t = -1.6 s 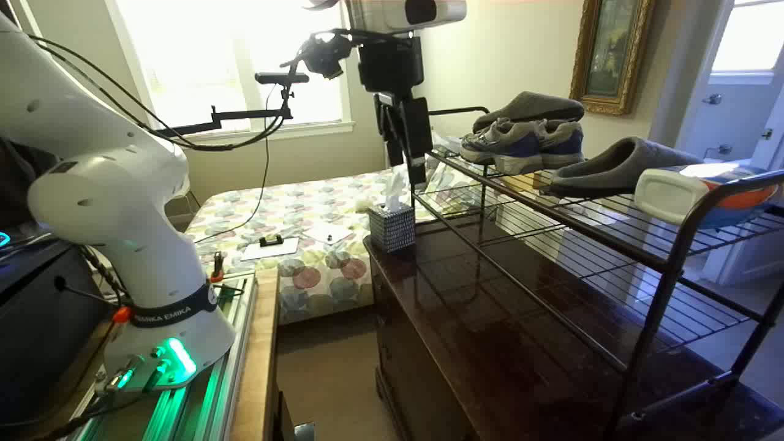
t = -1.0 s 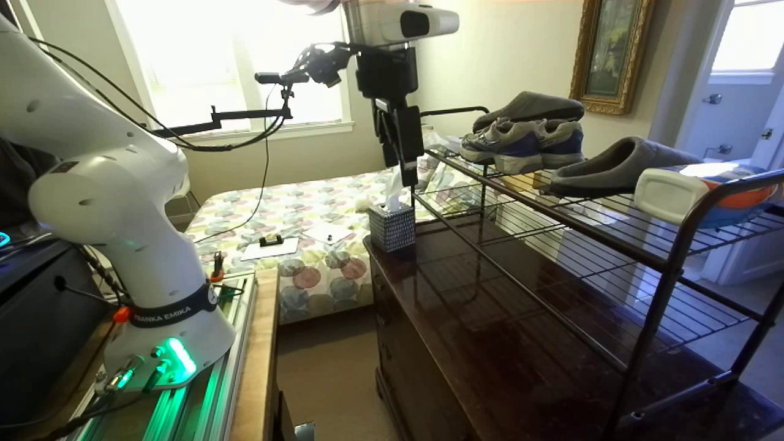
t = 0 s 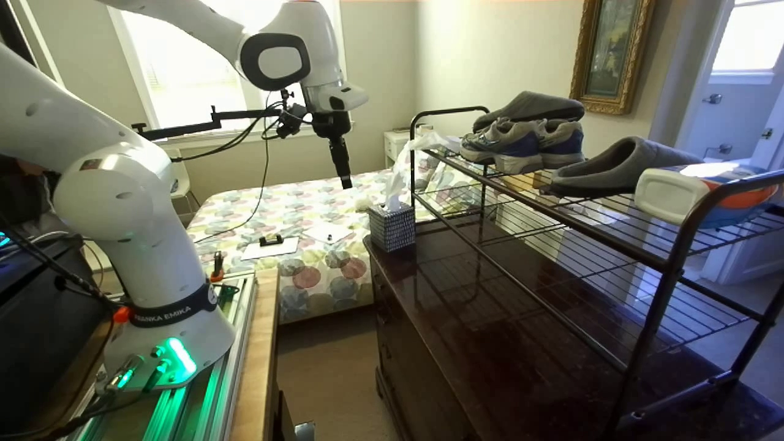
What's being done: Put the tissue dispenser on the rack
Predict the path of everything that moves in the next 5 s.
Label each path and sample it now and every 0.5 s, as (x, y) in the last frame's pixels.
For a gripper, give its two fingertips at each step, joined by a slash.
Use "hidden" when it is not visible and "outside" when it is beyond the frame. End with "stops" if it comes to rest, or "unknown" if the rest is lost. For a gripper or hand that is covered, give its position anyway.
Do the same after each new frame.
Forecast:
gripper: (349, 188)/(345, 172) (344, 196)/(344, 182) (347, 197)/(347, 182) (351, 203)/(353, 186) (356, 202)/(351, 186) (378, 204)/(369, 192) (387, 207)/(378, 195) (400, 211)/(387, 201) (404, 218)/(390, 208) (403, 220)/(394, 214) (400, 220)/(399, 219)

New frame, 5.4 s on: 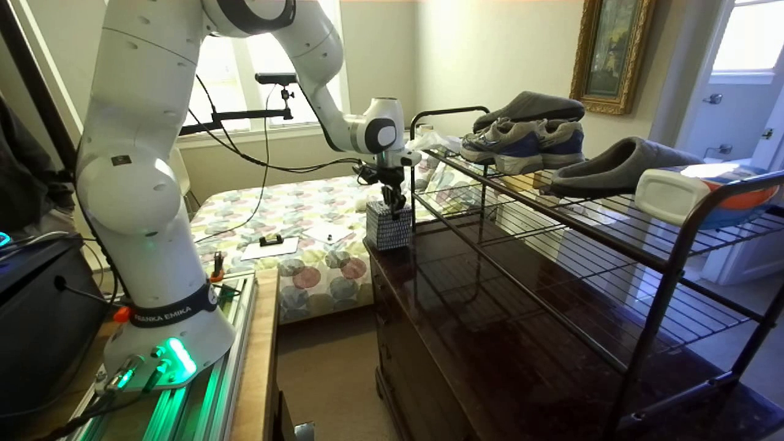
patterned tissue box: (388, 224) (374, 204) (366, 179) (363, 149) (357, 129) (368, 118) (394, 99) (418, 84) (428, 79) (446, 78) (466, 89)
gripper: (396, 219)/(395, 218) (382, 197)/(381, 196) (373, 172)/(372, 171) (370, 140)/(370, 139) (361, 116)/(361, 115) (370, 111)/(369, 110) (408, 74)/(407, 74) (431, 58)/(430, 59) (433, 64)/(432, 64) (450, 59)/(449, 60) (470, 74)/(469, 74)

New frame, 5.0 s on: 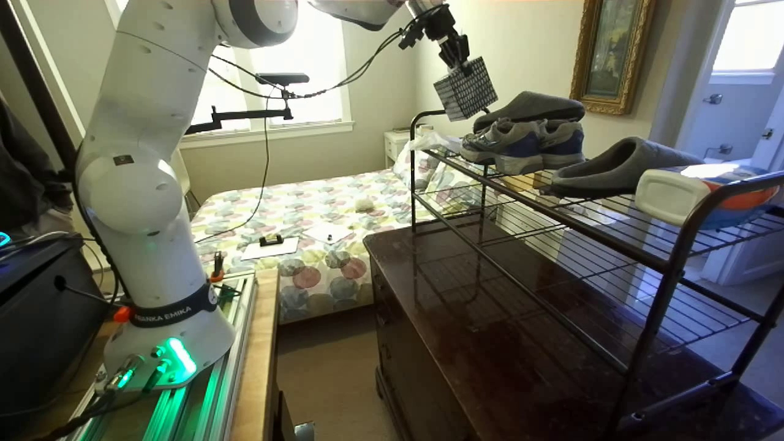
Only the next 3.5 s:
patterned tissue box: (466, 89) (472, 99) (464, 100) (463, 104) (463, 111) (462, 119) stops
gripper: (470, 74)/(469, 74) (478, 84)/(477, 84) (470, 86)/(469, 87) (468, 89)/(467, 89) (467, 94)/(466, 94) (467, 95)/(464, 96) (468, 88)/(459, 92) unknown

